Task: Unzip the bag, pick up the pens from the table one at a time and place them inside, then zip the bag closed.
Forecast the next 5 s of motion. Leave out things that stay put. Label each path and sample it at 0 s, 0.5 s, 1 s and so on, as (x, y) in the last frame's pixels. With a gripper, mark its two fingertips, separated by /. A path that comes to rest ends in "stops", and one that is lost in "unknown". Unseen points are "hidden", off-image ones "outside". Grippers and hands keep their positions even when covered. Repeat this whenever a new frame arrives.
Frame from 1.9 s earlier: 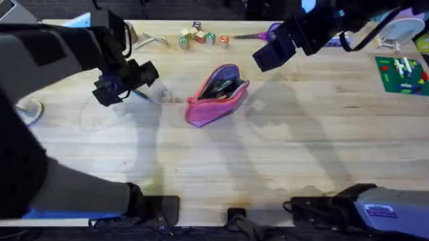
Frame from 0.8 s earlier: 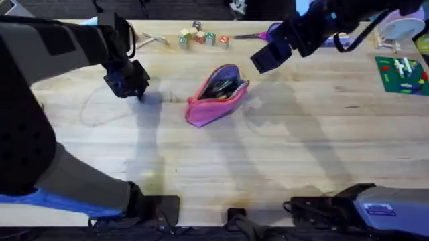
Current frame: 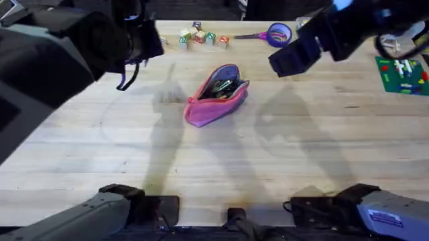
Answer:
dark pen: (156, 40) (199, 36) (243, 31) (243, 65) (233, 83) (228, 87) hidden hidden hidden (223, 90) (223, 90)
robot's left gripper: (147, 45)/(148, 45) (192, 30)/(192, 30) (229, 45)/(229, 45) (231, 72)/(231, 72) (225, 88)/(225, 88) (218, 94)/(218, 95) (207, 90)/(229, 103) (206, 88)/(231, 103) (186, 74)/(217, 88) (144, 61)/(181, 75) (142, 66)/(177, 82)
robot's right gripper: (272, 60)/(304, 36) (313, 62)/(353, 37) (317, 85)/(357, 61) (316, 81)/(357, 56) (313, 81)/(352, 57) stops

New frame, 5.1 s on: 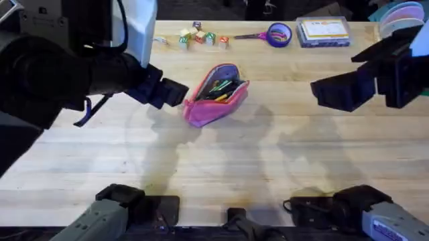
robot's left gripper: (142, 64)/(176, 84) (139, 65)/(161, 98) (148, 73)/(163, 103) (159, 83)/(169, 109) (164, 80)/(170, 110) (171, 89)/(174, 116) stops
robot's right gripper: (313, 80)/(352, 56) (313, 80)/(352, 56) (310, 80)/(348, 57) (299, 78)/(333, 55) (235, 90)/(258, 60) (195, 108)/(216, 74) (177, 105)/(200, 78) (181, 105)/(194, 70) (175, 112)/(187, 79) (173, 114)/(184, 85) (180, 107)/(187, 88)

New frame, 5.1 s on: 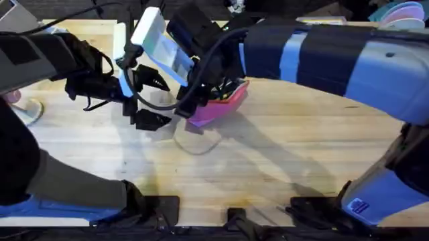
robot's left gripper: (170, 90)/(172, 117) (169, 90)/(172, 117) (164, 88)/(168, 115) (156, 86)/(160, 114) (156, 90)/(161, 118) (156, 90)/(161, 118) (156, 90)/(161, 118) (156, 91)/(161, 118) (157, 91)/(161, 118) (158, 86)/(163, 114) (158, 85)/(164, 112)
robot's right gripper: (181, 106)/(188, 89) (183, 104)/(188, 92) (179, 98)/(189, 77) (177, 97)/(190, 72) (181, 107)/(191, 86) (186, 101)/(187, 99) (186, 99)/(186, 99) (186, 93)/(186, 92) (186, 92)/(186, 92) (185, 84)/(185, 84) (185, 84)/(185, 83)

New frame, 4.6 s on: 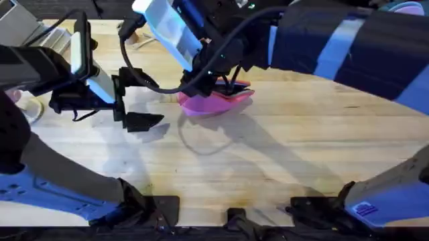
pink zippered pencil bag: (214, 94) (212, 97) (209, 100) (206, 103) stops
robot's right gripper: (185, 84)/(185, 84) (185, 83)/(185, 83) (184, 77)/(185, 75) (174, 86)/(191, 53) (172, 94)/(195, 66) (165, 105)/(206, 93) (163, 103)/(206, 95) (161, 112)/(202, 104) (158, 113)/(196, 114) (157, 110)/(192, 112) (165, 110)/(186, 111)

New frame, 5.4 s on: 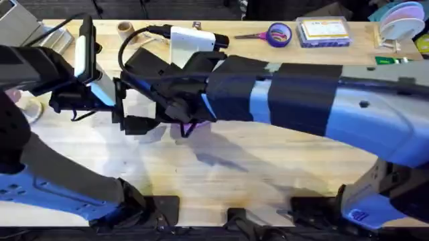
pink zippered pencil bag: (206, 105) (206, 105) (206, 103) (206, 101) (206, 100) (206, 100) (206, 99) (207, 99) (209, 99) stops
robot's left gripper: (158, 90)/(162, 118) (158, 90)/(162, 118) (158, 91)/(162, 118) (172, 91)/(173, 119) (188, 81)/(190, 109) (188, 84)/(191, 109) (187, 90)/(190, 106) (189, 97)/(189, 98) stops
robot's right gripper: (174, 111)/(180, 112) (177, 111)/(177, 111) (180, 95)/(180, 95) (183, 90)/(183, 90) (183, 90)/(184, 90) (183, 90)/(184, 90) (183, 90)/(184, 90) (188, 86)/(188, 86) (199, 83)/(199, 83) (221, 78)/(221, 78) (239, 70)/(239, 70)

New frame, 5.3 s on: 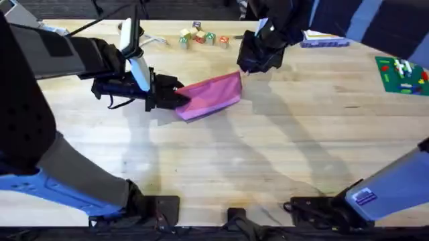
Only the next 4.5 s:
robot's left gripper: (190, 96)/(190, 96) (192, 96)/(192, 96) (192, 96)/(192, 96) (192, 96)/(192, 96) (189, 97)/(189, 97) (188, 86)/(191, 109) (186, 82)/(189, 108) (170, 66)/(178, 100) (148, 64)/(171, 91) (107, 41)/(147, 56)
robot's right gripper: (249, 67)/(249, 67) (255, 70)/(255, 70) (254, 75)/(254, 75) (253, 80)/(253, 81) (261, 69)/(290, 75) (261, 61)/(292, 66) (264, 59)/(297, 62) (265, 52)/(303, 48) (257, 55)/(295, 48) (278, 38)/(323, 32)

